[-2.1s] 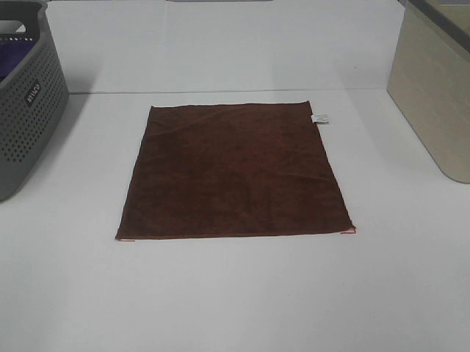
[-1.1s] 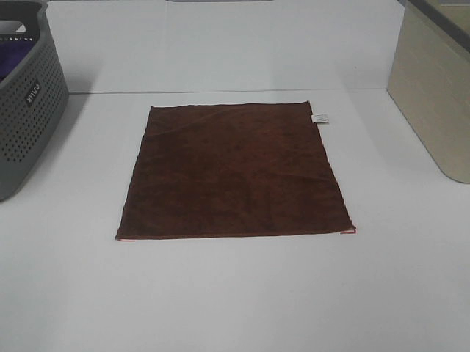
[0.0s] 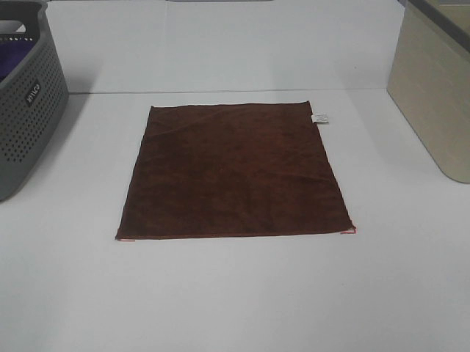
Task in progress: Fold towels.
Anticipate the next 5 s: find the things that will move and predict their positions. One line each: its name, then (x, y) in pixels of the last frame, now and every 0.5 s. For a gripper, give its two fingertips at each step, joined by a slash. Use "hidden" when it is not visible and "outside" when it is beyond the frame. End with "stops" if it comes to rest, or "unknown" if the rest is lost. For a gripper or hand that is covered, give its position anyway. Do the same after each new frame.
left gripper: outside outside outside outside outside outside (56, 178)/(16, 196) (91, 180)/(57, 205) (125, 182)/(97, 214) (140, 196)/(118, 225) (143, 216)/(125, 236)
right gripper: outside outside outside outside outside outside (379, 167)/(427, 179) (359, 175)/(399, 194) (340, 184)/(370, 208) (334, 196)/(357, 217) (335, 210)/(353, 224)

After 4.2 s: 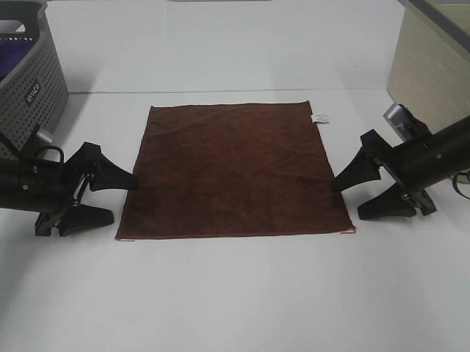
brown towel: (234, 173) (234, 179) (235, 184) (236, 188) (235, 177) (234, 168) (232, 160) (231, 159) (235, 160) stops
left gripper: (139, 183)/(113, 218) (142, 204)/(121, 229) (144, 224)/(128, 240) (147, 240)/(135, 248) (148, 194)/(137, 200) (151, 162)/(141, 167) (157, 145)/(148, 150) (162, 145)/(154, 149) (166, 138)/(144, 148) (165, 138)/(133, 155) (164, 150)/(142, 161)
right gripper: (333, 187)/(359, 213) (334, 201)/(355, 220) (336, 216)/(352, 226) (338, 225)/(348, 229) (333, 171)/(342, 175) (324, 136)/(332, 140) (311, 124)/(318, 128) (306, 129)/(313, 133) (302, 124)/(328, 136) (307, 121)/(347, 138) (314, 127)/(357, 143)

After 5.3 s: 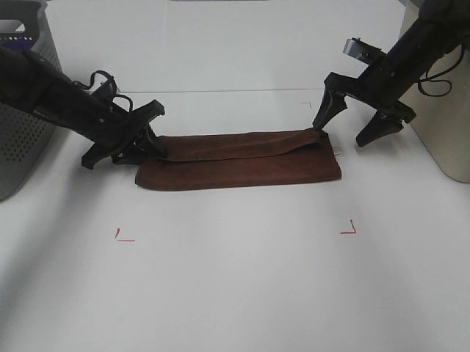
brown towel: (239, 160) (221, 152) (204, 143) (224, 153) (228, 156) stops
left gripper: (167, 154)/(155, 158) (172, 122)/(163, 123) (178, 89)/(170, 88) (245, 119)/(234, 122) (279, 108)/(246, 131) (251, 77)/(216, 105) (196, 61)/(165, 90) (193, 56)/(160, 82) (179, 17)/(141, 37) outside outside
right gripper: (315, 128)/(358, 144) (316, 129)/(360, 144) (317, 130)/(361, 144) (317, 131)/(361, 144) (317, 131)/(361, 144) (282, 101)/(315, 129) (238, 81)/(259, 119) (261, 102)/(284, 135) (295, 92)/(337, 112) (371, 125)/(421, 132) (446, 219)/(469, 224)

